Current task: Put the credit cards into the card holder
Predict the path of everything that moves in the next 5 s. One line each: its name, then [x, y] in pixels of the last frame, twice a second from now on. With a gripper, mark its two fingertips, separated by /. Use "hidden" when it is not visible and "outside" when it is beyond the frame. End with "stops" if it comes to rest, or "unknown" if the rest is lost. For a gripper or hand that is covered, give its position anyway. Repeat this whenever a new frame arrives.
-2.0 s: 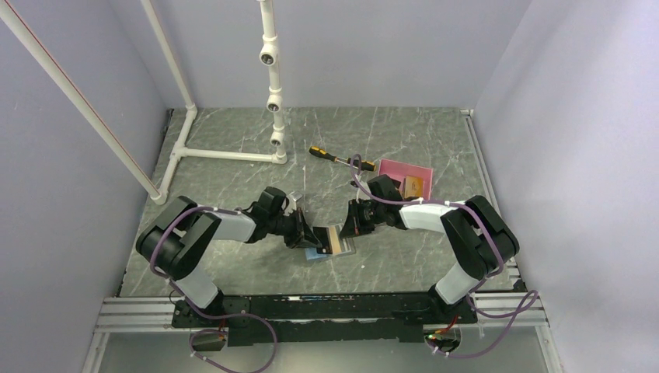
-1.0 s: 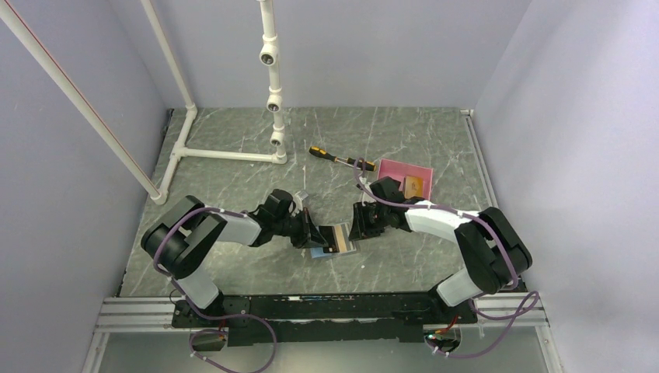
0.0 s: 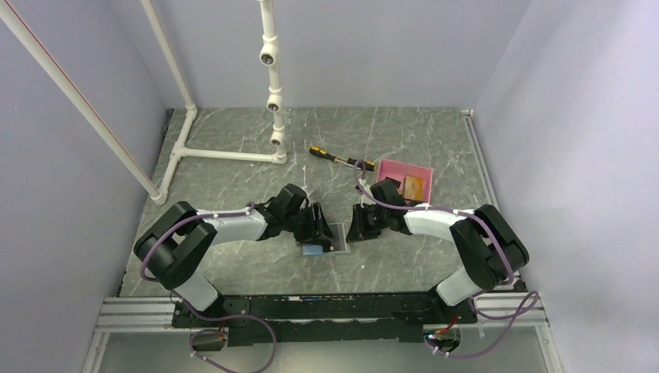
gold credit card: [414, 188] [414, 188] [414, 188] [414, 188] [414, 189] [413, 191] [413, 191] [413, 191] [415, 191] [417, 192] [425, 196]
robot's left gripper: [322, 242]/[334, 238] [329, 241]/[341, 240] [329, 241]/[342, 239] [334, 243]/[347, 241] [329, 239]/[345, 239] [331, 219]/[347, 222] stops
robot's right gripper: [347, 240]/[349, 240] [347, 240]/[349, 240] [345, 240]/[349, 240] [346, 240]/[352, 240] [357, 205]/[375, 205] [398, 182]/[416, 183] [402, 185]/[416, 184] [408, 183]/[418, 183] [407, 185]/[417, 185] [413, 182]/[420, 182] [422, 185]/[427, 185]

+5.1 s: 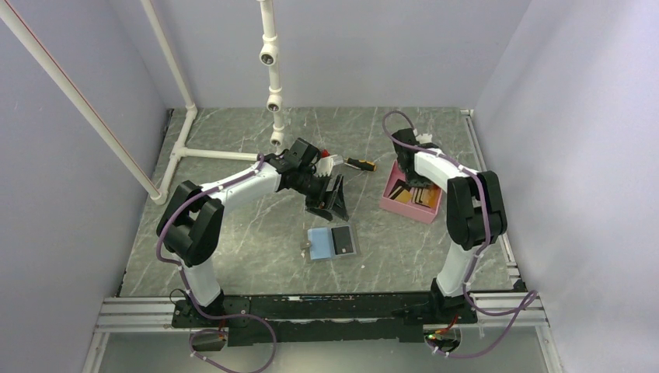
pink tray: [412, 193] [418, 197] [421, 198] [422, 199] [425, 201] [431, 203] stops
gold card with black stripe: [402, 193] [409, 196] [412, 197] [413, 198] [416, 200] [420, 201] stops
gold credit card: [427, 197] [434, 202] [437, 205] [438, 207] [442, 209] stops
robot's left gripper: [333, 219]/[348, 219] [334, 218]/[349, 217] [336, 218]/[350, 217] [337, 217]/[351, 216] [337, 218]/[351, 217] [337, 219]/[351, 217] [337, 220]/[351, 218] [337, 220]/[351, 218] [333, 217]/[347, 218] [317, 216]/[335, 218] [310, 201]/[331, 203]
robot's right gripper: [425, 187]/[429, 187] [433, 193]/[437, 193] [442, 197]/[445, 198] [442, 200]/[446, 202] [440, 201]/[448, 206] [449, 201]/[451, 202] [440, 203]/[450, 209] [445, 204]/[447, 205] [417, 191]/[439, 202] [423, 190]/[449, 203] [428, 196]/[453, 209]

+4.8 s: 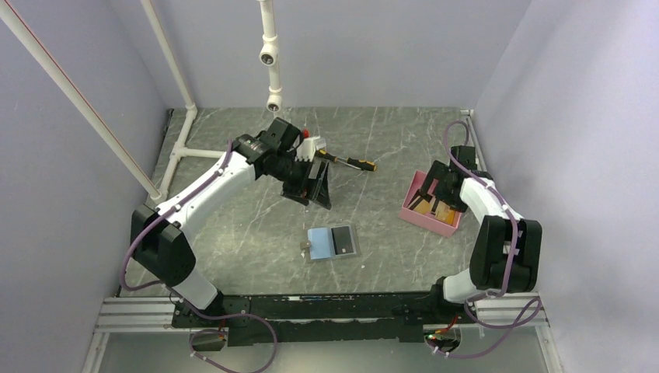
gold card with black stripe: [421, 202] [425, 203] [425, 203] [426, 203] [426, 203] [427, 203] [428, 203] [428, 203] [432, 201] [435, 198] [436, 191]
gold credit card: [447, 212] [440, 210] [435, 207] [443, 212] [445, 213] stops
robot's right gripper: [425, 194]/[451, 207] [425, 198]/[449, 211] [425, 199]/[439, 207] [424, 197]/[438, 206] [421, 196]/[442, 208] [422, 198]/[445, 212] [424, 195]/[443, 206] [425, 199]/[439, 208] [435, 200]/[436, 201] [440, 199]/[440, 199] [429, 194]/[430, 194]

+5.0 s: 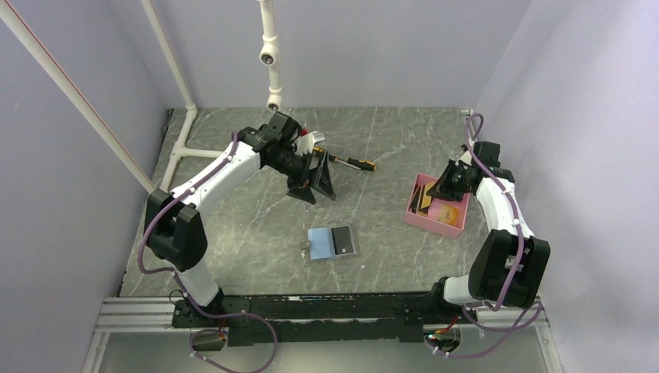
gold card with black stripe: [436, 191] [400, 158] [352, 222] [346, 237] stops
robot's left gripper: [316, 202]/[335, 197] [299, 211]/[319, 203] [300, 238]/[321, 232] [308, 245]/[323, 243] [308, 245]/[318, 244] [308, 246]/[317, 245] [308, 246]/[317, 245] [304, 245]/[319, 243] [304, 251]/[315, 249] [309, 252]/[317, 250] [311, 252]/[318, 251]
robot's right gripper: [429, 193]/[429, 193] [404, 156]/[404, 156] [355, 227]/[355, 227] [348, 234]/[348, 234] [346, 238]/[346, 238] stops

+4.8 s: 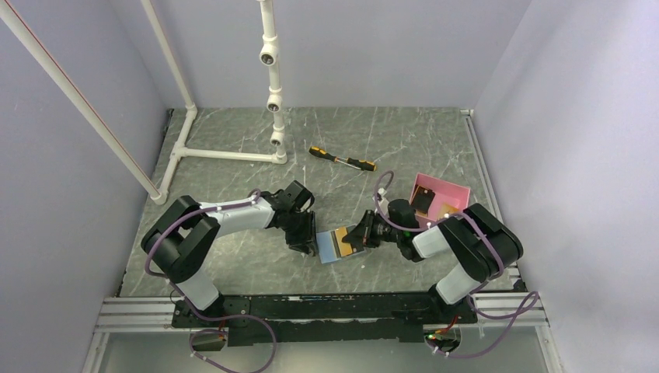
grey card holder with blue lining: [341, 244] [344, 243] [349, 244] [360, 245] [362, 245] [363, 244] [359, 249] [357, 250] [352, 253] stops
black credit card: hidden hidden hidden [374, 241] [374, 241] [375, 240] [370, 243] [368, 244] [361, 246] stops
gold card with black stripe: [344, 242] [348, 241] [350, 244] [359, 246] [361, 246] [361, 245] [355, 251] [352, 253] [345, 254] stops
robot's left gripper: [310, 252]/[318, 251] [312, 253]/[319, 251] [314, 253]/[320, 252] [313, 252]/[322, 251] [316, 255]/[334, 253] [324, 260]/[333, 260] [325, 260]/[330, 259] [315, 258]/[326, 258] [314, 256]/[332, 254] [339, 242]/[348, 241] [333, 250]/[337, 250]
robot's right gripper: [343, 239]/[343, 239] [343, 236]/[350, 236] [336, 241]/[346, 240] [343, 243]/[361, 240] [347, 240]/[368, 236] [349, 242]/[369, 238] [337, 245]/[354, 242] [342, 245]/[359, 242] [334, 245]/[349, 244] [367, 233]/[385, 236] [368, 242]/[383, 246]

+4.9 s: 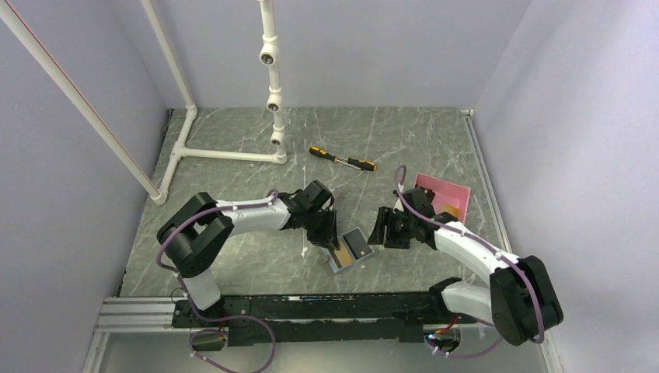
grey card holder with blue lining: [348, 249] [347, 249] [345, 250] [339, 253] [332, 256] [326, 257] [323, 257] stops
black credit card: [357, 244] [354, 243] [349, 244] [344, 246] hidden hidden hidden hidden hidden hidden hidden
robot's left gripper: [335, 248]/[338, 248] [334, 252]/[336, 252] [334, 252]/[338, 252] [326, 256]/[332, 256] [316, 265]/[322, 264] [304, 271]/[316, 269] [294, 269]/[310, 265] [298, 269]/[308, 266] [304, 263]/[313, 260] stops
robot's right gripper: [369, 241]/[384, 245] [360, 245]/[372, 250] [350, 238]/[359, 243] [343, 247]/[350, 249] [333, 257]/[342, 258] [327, 264]/[336, 264] [326, 264]/[331, 264] [322, 264]/[328, 264] stops

